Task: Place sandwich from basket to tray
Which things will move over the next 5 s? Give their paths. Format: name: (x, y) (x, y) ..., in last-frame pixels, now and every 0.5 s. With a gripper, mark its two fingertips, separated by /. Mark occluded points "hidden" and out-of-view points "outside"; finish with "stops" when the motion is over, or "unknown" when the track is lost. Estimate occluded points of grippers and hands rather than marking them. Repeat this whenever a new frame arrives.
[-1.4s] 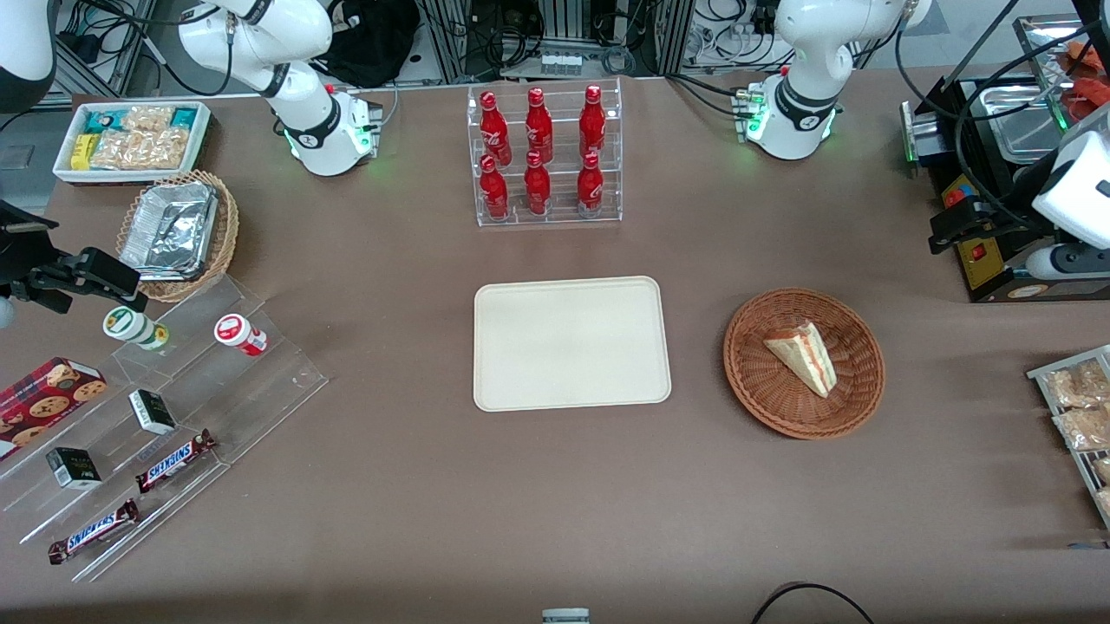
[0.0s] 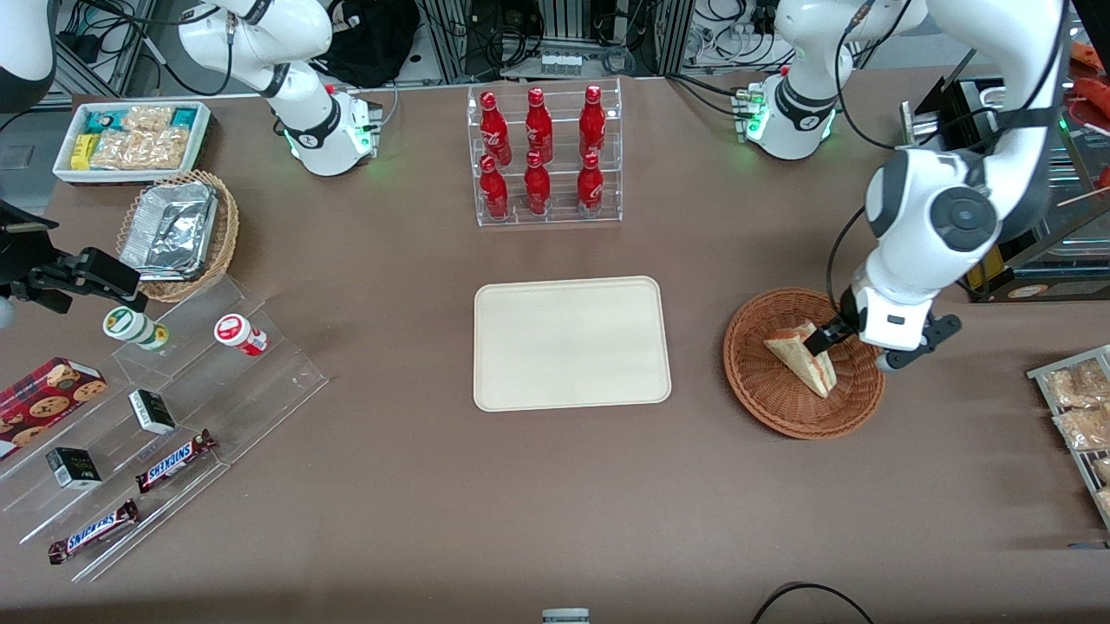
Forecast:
triangular sandwich: (803, 355) (803, 355) (806, 358) (827, 354) (751, 336) (628, 348) (599, 350) (571, 352) stops
gripper: (813, 351)/(853, 325) (798, 346)/(832, 316) (792, 346)/(814, 327) (822, 336)/(831, 328) (748, 310)/(757, 306) (625, 309)/(633, 308) (580, 316)/(587, 315) (568, 327)/(575, 327) (563, 327)/(573, 327) (549, 331)/(595, 326) (654, 310)/(710, 285)

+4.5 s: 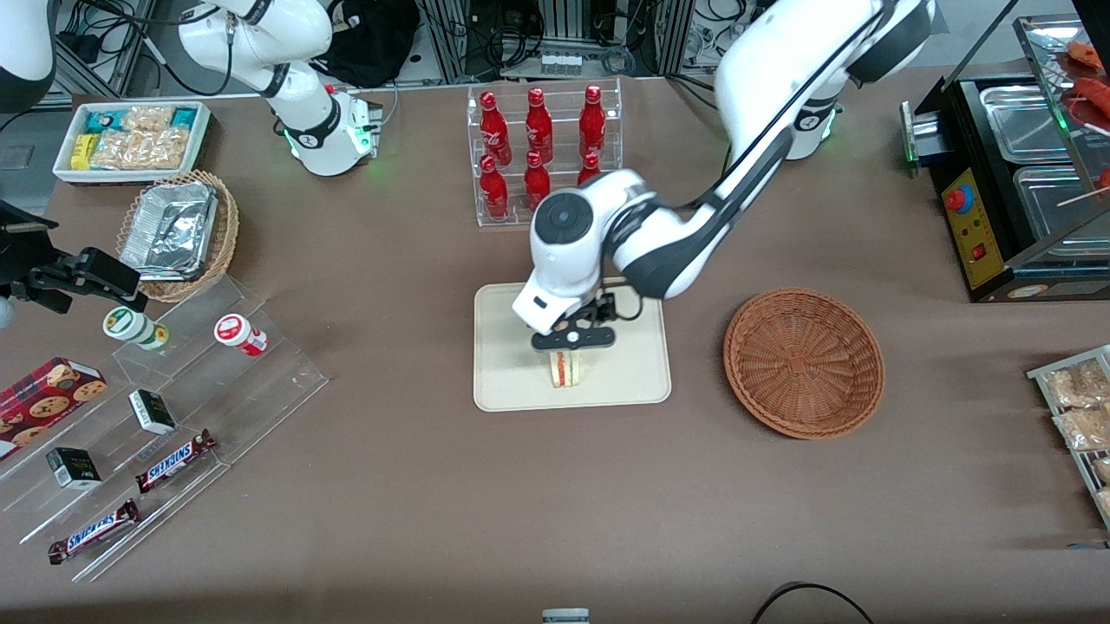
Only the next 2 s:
gripper: (549, 331)/(595, 326) (654, 310)/(710, 285) (807, 268)/(872, 247) (898, 236)/(971, 225) (938, 230)/(1012, 225)

